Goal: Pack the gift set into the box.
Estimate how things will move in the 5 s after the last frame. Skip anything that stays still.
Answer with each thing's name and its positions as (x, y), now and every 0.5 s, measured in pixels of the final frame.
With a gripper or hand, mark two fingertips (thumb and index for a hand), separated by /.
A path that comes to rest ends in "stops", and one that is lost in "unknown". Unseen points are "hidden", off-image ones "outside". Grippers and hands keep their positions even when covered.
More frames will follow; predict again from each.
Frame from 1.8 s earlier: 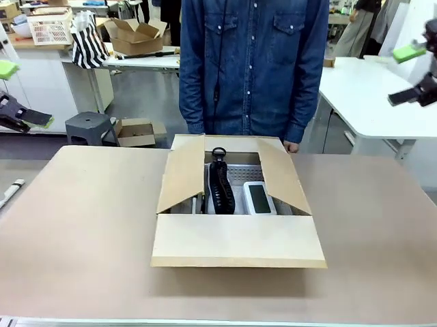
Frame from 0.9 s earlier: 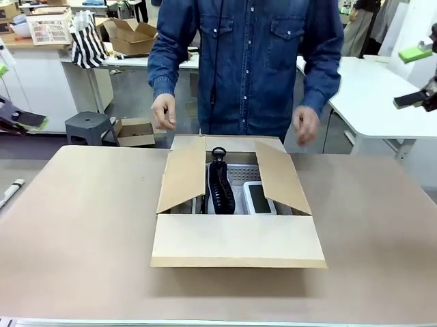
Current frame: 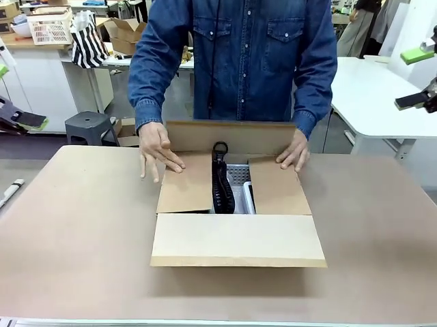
hand on the left: (168, 145)/(184, 167) (153, 177)/(154, 196) (171, 178)/(178, 188) (191, 185)/(183, 211) (198, 168)/(174, 189) (200, 154)/(171, 167) (205, 153)/(177, 165) (210, 151)/(182, 164) stops
hand on the right: (287, 145)/(277, 161) (260, 147)/(266, 163) (244, 152)/(264, 160) (238, 152)/(253, 164) (252, 167)/(273, 183) (262, 172)/(286, 188) (261, 163)/(280, 176) (260, 154)/(274, 164) stops

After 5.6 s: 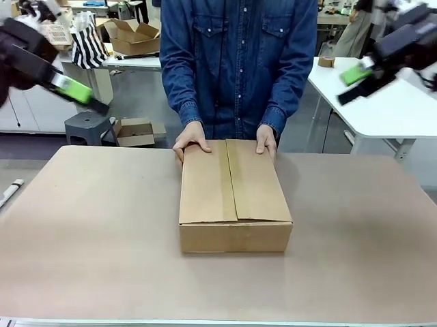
hand on the left: (210, 151)/(183, 164) (210, 151)/(183, 164) (210, 151)/(183, 164) (212, 151)/(184, 164) (211, 151)/(184, 163) (211, 151)/(184, 163) (210, 151)/(183, 163) (211, 152)/(184, 163) (210, 152)/(183, 163) (212, 150)/(188, 161) (222, 142)/(211, 150)
hand on the right: (259, 153)/(273, 163) (259, 153)/(273, 163) (259, 153)/(273, 163) (260, 152)/(274, 163) (259, 152)/(273, 162) (259, 152)/(273, 162) (259, 153)/(273, 162) (259, 153)/(273, 162) (259, 153)/(273, 162) (261, 151)/(272, 160) (271, 139)/(269, 148)
robot's left gripper: (88, 95)/(110, 109) (147, 123)/(152, 102) (157, 129)/(166, 111) (174, 142)/(180, 118) (187, 173)/(188, 143) (198, 207)/(201, 179) (200, 204)/(203, 177) stops
robot's right gripper: (340, 102)/(343, 81) (305, 84)/(321, 92) (291, 96)/(297, 113) (285, 103)/(292, 123) (272, 155)/(281, 177) (266, 167)/(275, 190) (263, 170)/(268, 193) (262, 173)/(267, 194) (259, 173)/(264, 192) stops

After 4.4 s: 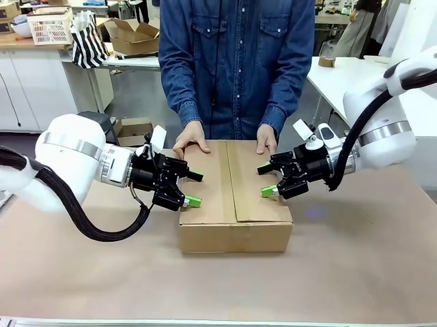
brown packing tape roll: (327, 62) (327, 62) (327, 62) (327, 62) (327, 62) (335, 61) (275, 63) (257, 81) (260, 89) (242, 89) (238, 119)
hand on the left: (210, 152)/(183, 163) (220, 143)/(206, 152) (234, 138)/(227, 144) (253, 137)/(246, 143) (271, 136)/(264, 141) (309, 97)/(305, 104) (273, 43)/(283, 57) (248, 82)/(249, 88) (247, 80)/(246, 87) (236, 64)/(232, 72) (245, 212)/(243, 222)
hand on the right: (259, 153)/(273, 162) (269, 142)/(270, 151) (283, 123)/(278, 130) (304, 92)/(305, 95) (324, 62)/(332, 60) (337, 48)/(343, 55) (279, 64)/(272, 69) (261, 74)/(260, 61) (263, 71)/(267, 84) (247, 67)/(252, 82) (234, 104)/(246, 118)

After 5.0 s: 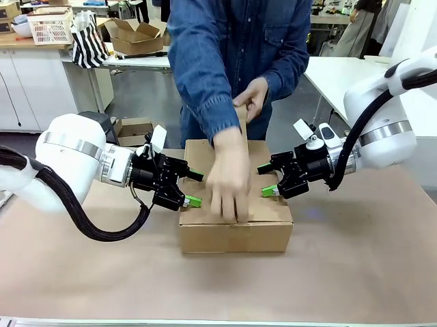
brown packing tape roll: (238, 119) (238, 128) (237, 129) (235, 130) hidden hidden hidden hidden hidden (279, 141) (282, 147)
hand on the left: (245, 212)/(243, 222) (242, 244)/(237, 254) (249, 236)/(239, 250) (257, 229)/(241, 247) (255, 207)/(241, 227) (249, 177)/(239, 197) (242, 146)/(237, 168) (233, 138)/(233, 151) (224, 129)/(229, 135) (219, 123)/(226, 125) outside
hand on the right: (234, 104)/(246, 118) (236, 123)/(248, 134) (234, 124)/(247, 134) (233, 126)/(246, 135) (232, 127)/(243, 136) (231, 129)/(239, 137) (230, 131)/(235, 138) (247, 133)/(253, 139) (264, 136)/(271, 140) (274, 140)/(283, 143) (275, 145)/(284, 147)

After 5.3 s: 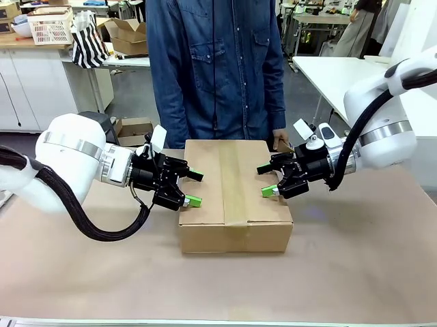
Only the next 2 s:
robot's left gripper: (201, 204)/(203, 178) (201, 204)/(203, 178) (199, 169)/(200, 153) (152, 123)/(161, 136) (114, 125)/(126, 148)
robot's right gripper: (257, 173)/(262, 192) (257, 173)/(262, 192) (261, 155)/(263, 161) (310, 155)/(308, 143) (347, 152)/(353, 133)

